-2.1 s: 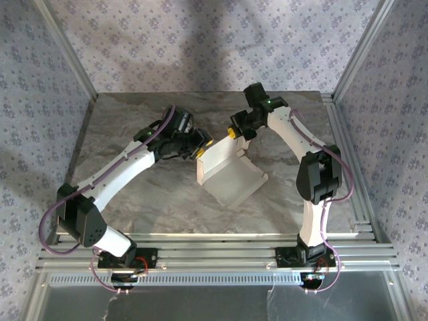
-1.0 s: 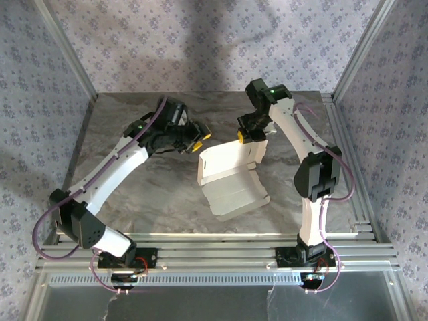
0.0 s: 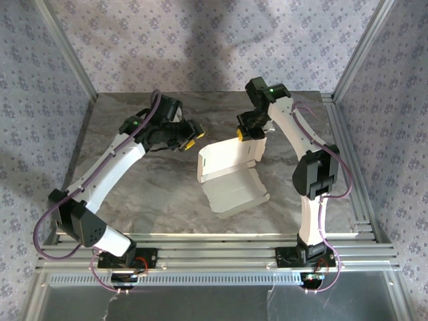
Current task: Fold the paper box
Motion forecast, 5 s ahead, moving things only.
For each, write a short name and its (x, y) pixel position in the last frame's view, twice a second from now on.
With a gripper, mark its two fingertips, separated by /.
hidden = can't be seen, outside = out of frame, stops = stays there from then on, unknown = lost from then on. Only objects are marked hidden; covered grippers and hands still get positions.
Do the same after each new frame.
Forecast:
white paper box: (231, 174) (230, 171) (229, 169) (230, 169) (230, 169) (231, 169) (237, 170) (238, 167) (236, 154) (235, 148) (235, 146)
robot's left gripper: (194, 142)/(202, 135) (205, 148)/(213, 142) (210, 150)/(218, 144) (199, 137)/(208, 130) (208, 147)/(217, 142) (209, 147)/(219, 142) (191, 139)/(200, 132) (189, 154)/(198, 148) (181, 161)/(190, 155) (187, 165)/(192, 164) (193, 163)/(200, 167)
robot's right gripper: (240, 139)/(241, 139) (240, 138)/(240, 138) (240, 137)/(240, 137) (239, 137)/(239, 137) (239, 137)/(239, 137) (237, 134)/(237, 135) (231, 135)/(231, 136) (228, 132)/(228, 132) (230, 125)/(230, 125) (229, 123)/(229, 124) (226, 122)/(227, 122)

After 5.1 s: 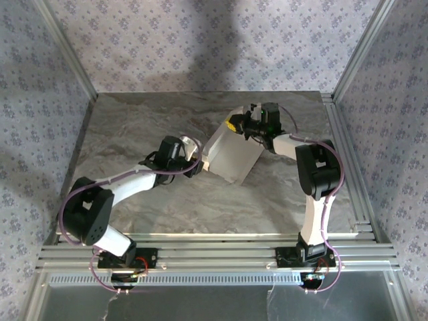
white paper box: (235, 146) (236, 145) (238, 146) (238, 146) (237, 150) (236, 153) (234, 154) (232, 154) (231, 154) (229, 156) (223, 160)
robot's left gripper: (195, 159)/(202, 163) (203, 156)/(208, 159) (206, 154)/(212, 156) (204, 151)/(211, 152) (202, 148)/(206, 148) (201, 145)/(202, 145) (203, 144)/(204, 144) (202, 143)/(204, 143) (203, 143)/(203, 143) (199, 144)/(199, 144) (192, 147)/(193, 147)
robot's right gripper: (226, 121)/(226, 121) (225, 121)/(225, 121) (225, 120)/(225, 121) (226, 119)/(226, 119) (228, 122)/(228, 122) (230, 123)/(230, 123) (233, 124)/(233, 124) (234, 125)/(234, 126) (235, 126)/(235, 126) (233, 129)/(233, 129) (228, 134)/(228, 134)

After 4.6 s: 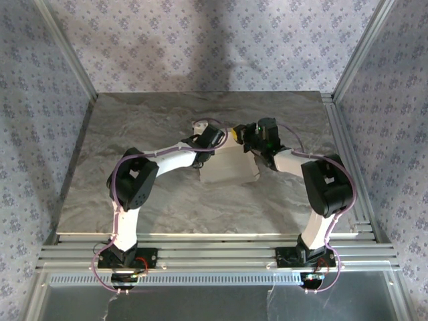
white paper box: (228, 156) (221, 160) (221, 161) (218, 159) (215, 158) (213, 160) (211, 160) (212, 158) (213, 157) (214, 155) (211, 153)
robot's left gripper: (198, 144)/(199, 144) (191, 147)/(192, 147) (191, 149)/(191, 149) (185, 148)/(186, 148) (180, 151)/(181, 151) (177, 153)/(178, 153) (177, 153)/(178, 153) (179, 151)/(179, 151) (180, 150)/(181, 150) (181, 149)/(182, 150) (180, 146)/(180, 146)
robot's right gripper: (232, 130)/(232, 130) (227, 135)/(227, 135) (226, 136)/(226, 136) (229, 133)/(230, 141) (252, 121)/(254, 130) (225, 124)/(232, 130) (226, 127)/(232, 132) (225, 123)/(232, 127) (225, 127)/(231, 130) (225, 125)/(226, 126) (227, 117)/(233, 125)

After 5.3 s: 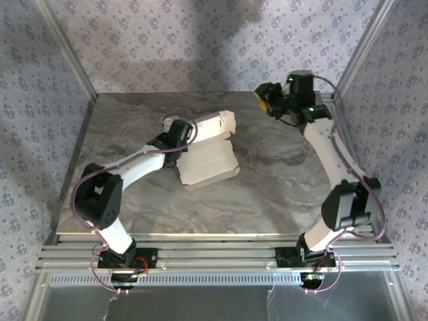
white paper box: (207, 150) (209, 118) (212, 113) (217, 112) (218, 114) (219, 116) (218, 114) (217, 114) (215, 118) (220, 120) (221, 133)
robot's left gripper: (172, 140)/(173, 140) (173, 125)/(174, 125) (181, 121)/(181, 121) (188, 124)/(188, 123) (188, 126)/(189, 126) (189, 129)/(189, 128) (189, 129)/(189, 128) (190, 130)/(191, 129) (189, 133)/(189, 132) (188, 131)/(189, 131) (185, 139)/(186, 139)
robot's right gripper: (255, 93)/(259, 102) (268, 111)/(272, 118) (248, 93)/(252, 100) (238, 84)/(241, 92) (239, 89)/(242, 95) (239, 89)/(243, 96) (247, 95)/(250, 105) (236, 85)/(240, 95) (235, 97)/(236, 99) (235, 95)/(243, 102) (243, 93)/(258, 85)

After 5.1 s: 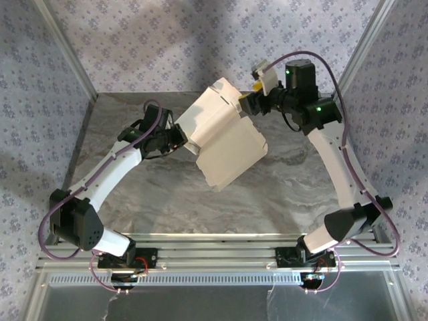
white paper box: (221, 135) (221, 136) (222, 133) (219, 134) (218, 146) (207, 165) (199, 178) (199, 179) (202, 177) (208, 175) (214, 176)
robot's left gripper: (184, 141)/(185, 141) (183, 141)/(184, 140) (183, 140)/(184, 140) (183, 141)/(183, 140) (181, 139)/(182, 139) (172, 152)/(173, 152) (169, 164)/(170, 164) (170, 164)/(170, 164) (168, 165)/(169, 165) (175, 163)/(176, 164) (186, 161)/(187, 161)
robot's right gripper: (240, 99)/(253, 88) (231, 99)/(239, 90) (233, 93)/(233, 93) (226, 95)/(226, 95) (243, 86)/(262, 72) (255, 142)/(268, 139) (251, 139)/(260, 142) (240, 129)/(247, 139) (233, 134)/(240, 143) (247, 146)/(255, 148) (256, 150)/(265, 151)

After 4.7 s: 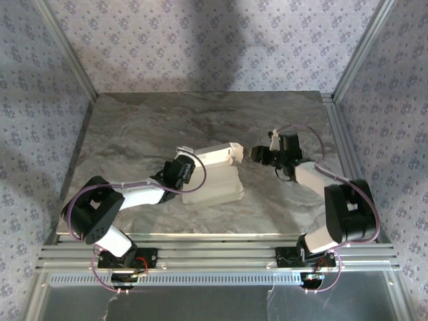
robot's left gripper: (180, 163)/(180, 163) (188, 160)/(188, 160) (189, 159)/(190, 159) (189, 158)/(190, 158) (190, 156)/(191, 156) (194, 150)/(194, 150) stops
robot's right gripper: (251, 152)/(260, 154) (254, 154)/(263, 155) (246, 160)/(255, 159) (242, 162)/(250, 159) (250, 161)/(258, 159) (249, 157)/(256, 155) (245, 163)/(252, 160) (240, 163)/(248, 160) (238, 161)/(246, 158) (236, 158)/(244, 154) (237, 153)/(244, 151)

